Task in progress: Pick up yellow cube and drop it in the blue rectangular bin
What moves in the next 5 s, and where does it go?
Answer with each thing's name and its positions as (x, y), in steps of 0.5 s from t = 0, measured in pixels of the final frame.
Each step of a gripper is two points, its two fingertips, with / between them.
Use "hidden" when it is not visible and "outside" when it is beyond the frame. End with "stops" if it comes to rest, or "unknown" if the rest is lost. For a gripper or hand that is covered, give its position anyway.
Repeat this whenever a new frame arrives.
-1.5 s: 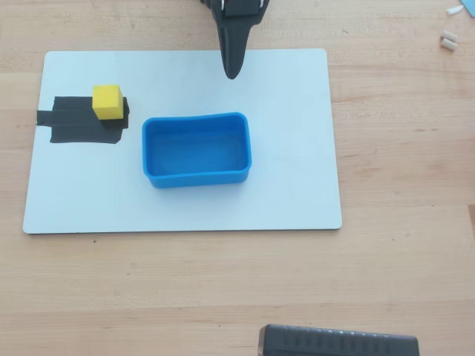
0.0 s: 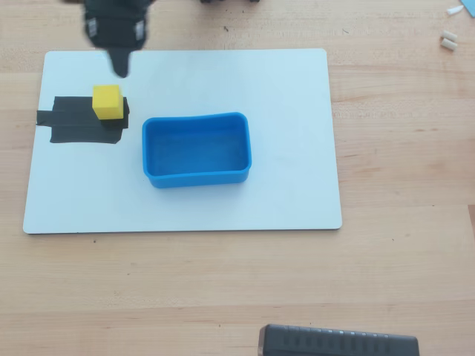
yellow cube: (108, 102) (108, 102) (108, 102) (108, 98) (120, 95) (149, 103) (177, 112) (192, 135) (189, 161) stops
gripper: (123, 72)/(123, 72) (107, 80)/(107, 83) (101, 75)/(98, 113) (113, 82)/(110, 120) (115, 81)/(113, 103) (171, 55)/(172, 78) (187, 105)/(190, 122) (194, 119)/(199, 140) (206, 81)/(207, 86) (213, 73)/(213, 73) (216, 78)/(216, 78)

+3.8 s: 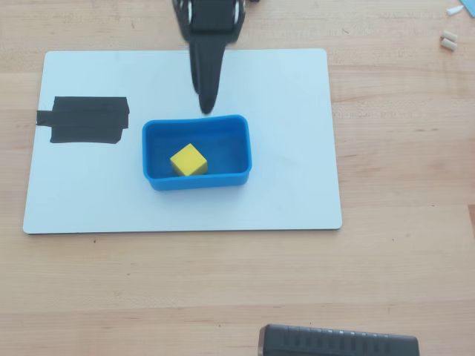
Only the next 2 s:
gripper: (200, 96)/(206, 114) (210, 71)/(210, 71) (216, 78)/(216, 78) stops

